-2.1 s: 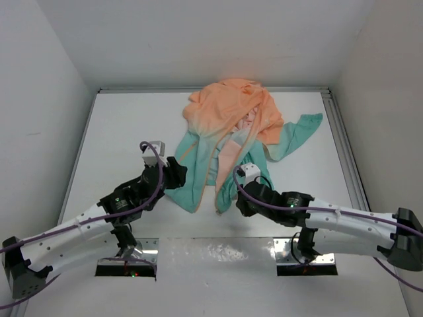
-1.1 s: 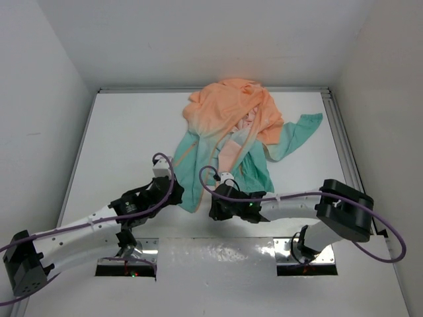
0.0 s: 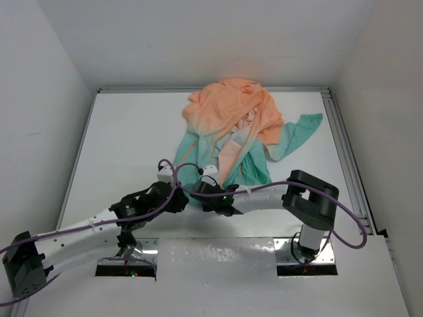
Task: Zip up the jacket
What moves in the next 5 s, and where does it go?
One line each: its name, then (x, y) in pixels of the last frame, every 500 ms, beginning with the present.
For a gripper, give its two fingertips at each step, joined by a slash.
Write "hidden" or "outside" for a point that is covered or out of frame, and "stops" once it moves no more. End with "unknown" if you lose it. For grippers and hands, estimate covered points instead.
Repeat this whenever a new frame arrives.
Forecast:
robot's left gripper: (182, 197)/(188, 198) (190, 202)/(196, 204) (192, 202)/(201, 206) (196, 203)/(204, 207) (202, 203)/(204, 204) (206, 191)/(208, 192) (203, 188)/(205, 189) (201, 189)/(203, 190) (201, 178)/(203, 178) stops
robot's right gripper: (206, 201)/(206, 201) (226, 201)/(227, 201) (229, 205)/(231, 204) (230, 205)/(232, 205) (231, 205)/(233, 205) (231, 204)/(232, 204) (232, 208)/(233, 208) (224, 197)/(224, 197) (204, 176)/(211, 178) (200, 175)/(203, 176) (203, 175)/(203, 175)

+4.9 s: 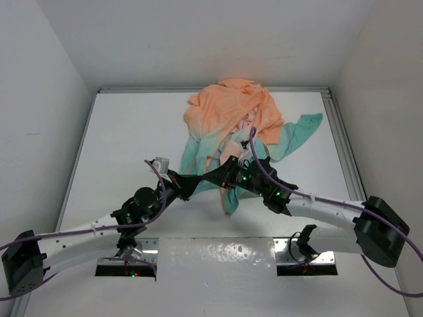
robot's left gripper: (201, 176)/(202, 177) (199, 177)/(207, 179) (200, 178)/(205, 176) (204, 177)/(207, 175) (203, 181)/(206, 179) (203, 183)/(205, 181) (205, 183)/(206, 182) (205, 186)/(206, 186) (199, 172)/(200, 173) (195, 169)/(197, 170) (191, 167)/(193, 168)
robot's right gripper: (203, 175)/(204, 175) (206, 173)/(206, 173) (209, 178)/(209, 178) (208, 178)/(208, 178) (208, 179)/(208, 179) (208, 180)/(208, 180) (209, 181)/(209, 181) (210, 187)/(211, 187) (231, 198)/(231, 198) (231, 208)/(232, 208) (237, 159)/(237, 159)

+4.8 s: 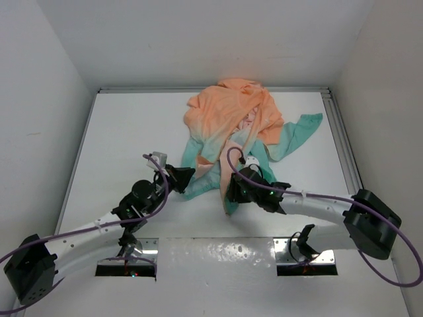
robot's right gripper: (228, 194)/(236, 193) (242, 151)/(247, 153) (241, 150)/(247, 152) (242, 145)/(242, 145) (211, 132)/(221, 135) (219, 168)/(219, 168) (214, 188)/(218, 187) (212, 191)/(218, 190) (209, 193)/(216, 192) (214, 194)/(217, 193) (220, 194)/(221, 194)

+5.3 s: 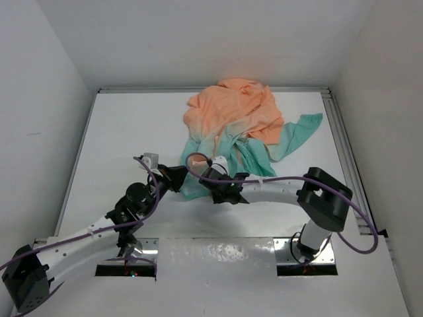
robot's left gripper: (186, 165)/(188, 166) (185, 165)/(187, 165) (186, 165)/(188, 166) (186, 165)/(188, 166) (186, 165)/(188, 166) (186, 166)/(188, 166) (186, 166)/(188, 166) (186, 165)/(188, 166) (188, 167)/(190, 168) (193, 171)/(195, 171) (197, 171)/(199, 172)
robot's right gripper: (216, 196)/(221, 195) (216, 195)/(219, 194) (224, 200)/(224, 200) (231, 223)/(238, 219) (228, 210)/(230, 209) (228, 214)/(233, 212) (226, 215)/(232, 213) (225, 216)/(225, 216) (225, 208)/(225, 208) (220, 183)/(221, 183) (210, 177)/(210, 177)

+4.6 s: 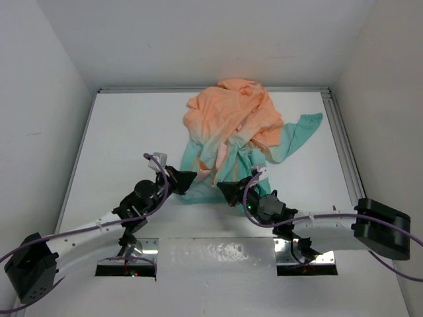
robot's right gripper: (218, 183)/(219, 182) (209, 178)/(209, 177) (210, 177)/(210, 177) (209, 171)/(209, 171) (212, 177)/(213, 177) stops

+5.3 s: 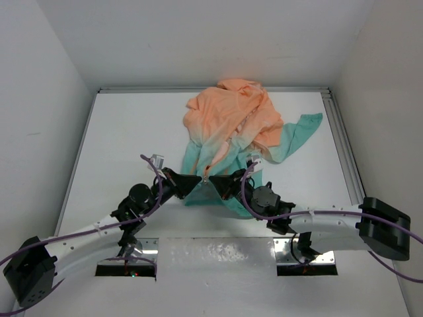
robot's left gripper: (200, 176)/(201, 177) (200, 176)/(202, 176) (201, 176)/(202, 176) (203, 179)/(205, 180) (207, 190)/(209, 191) (209, 200)/(211, 201) (207, 215)/(208, 215) stops
robot's right gripper: (211, 176)/(211, 176) (207, 171)/(208, 170) (209, 168)/(209, 168) (212, 170)/(212, 170) (217, 183)/(218, 183) (220, 192)/(223, 191) (222, 209)/(223, 209) (212, 229)/(217, 220) (209, 230)/(214, 220) (210, 223)/(214, 217) (212, 218)/(213, 218)

